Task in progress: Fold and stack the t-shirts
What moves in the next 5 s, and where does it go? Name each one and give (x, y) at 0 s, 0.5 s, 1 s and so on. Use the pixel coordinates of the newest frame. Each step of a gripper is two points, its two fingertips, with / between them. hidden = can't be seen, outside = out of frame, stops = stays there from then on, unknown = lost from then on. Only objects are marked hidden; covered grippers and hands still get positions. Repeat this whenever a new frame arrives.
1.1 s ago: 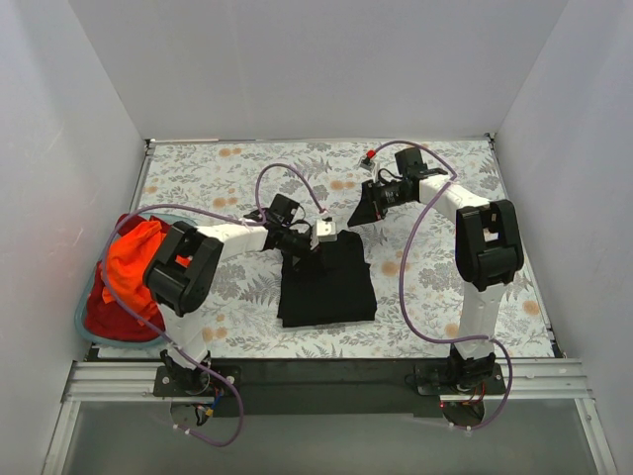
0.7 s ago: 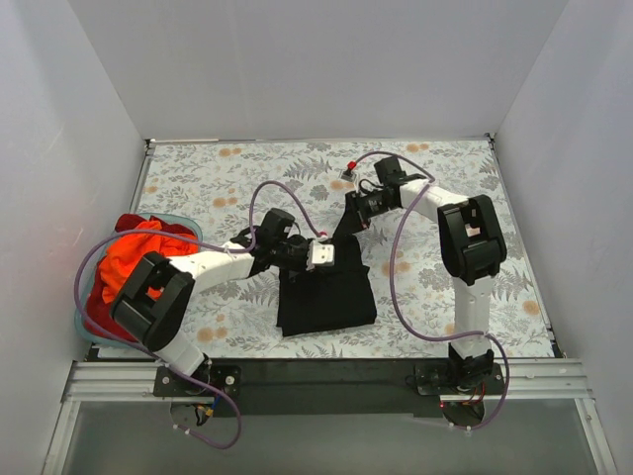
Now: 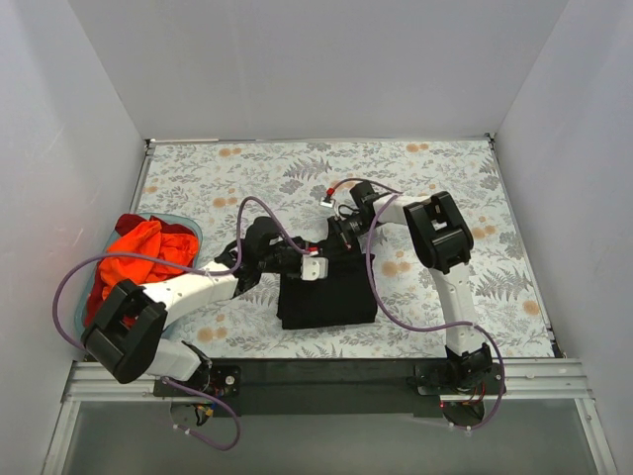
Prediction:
black t-shirt: (327, 286) (324, 280) (322, 280) (322, 282) (321, 281) (321, 281) (320, 277) (320, 277) (320, 277) (320, 276) (320, 268)
robot's left gripper: (327, 259)/(327, 262) (321, 239)/(322, 242) (320, 247)/(320, 250) (320, 246)/(321, 249) (321, 241)/(321, 244) (317, 244)/(318, 247) (320, 238)/(321, 242) (306, 182)/(317, 203) (280, 230)/(297, 235) (279, 240)/(291, 241) (285, 233)/(286, 233)
robot's right gripper: (318, 262)/(318, 261) (320, 266)/(320, 266) (320, 261)/(321, 261) (318, 243)/(318, 242) (321, 260)/(321, 259) (323, 250)/(324, 248) (334, 223)/(343, 210) (367, 208)/(376, 199) (358, 236)/(370, 229) (356, 247)/(364, 242) (360, 239)/(360, 239)

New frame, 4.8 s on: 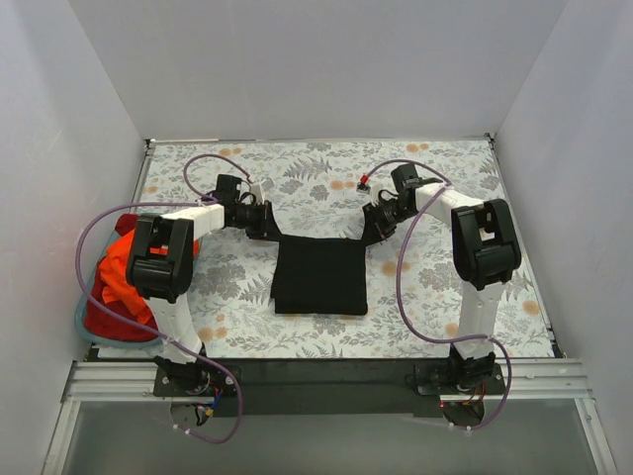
black t-shirt: (320, 275) (320, 262) (321, 253) (324, 251) (386, 239) (440, 225) (458, 220) (458, 220) (458, 219) (458, 195) (459, 171)
robot's left gripper: (283, 240)/(285, 239) (285, 223)/(286, 223) (257, 197)/(278, 196) (248, 201)/(272, 199) (246, 202)/(270, 199) (246, 200)/(271, 199) (246, 200)/(271, 199) (244, 194)/(269, 193) (242, 194)/(267, 192) (242, 198)/(267, 195) (242, 200)/(267, 197)
robot's right gripper: (361, 245)/(361, 245) (361, 226)/(361, 226) (352, 203)/(374, 189) (305, 269)/(326, 250) (359, 262)/(381, 247) (436, 245)/(456, 229) (449, 215)/(472, 200) (444, 264)/(474, 260) (442, 255)/(471, 254) (441, 216)/(469, 216) (447, 202)/(474, 199)

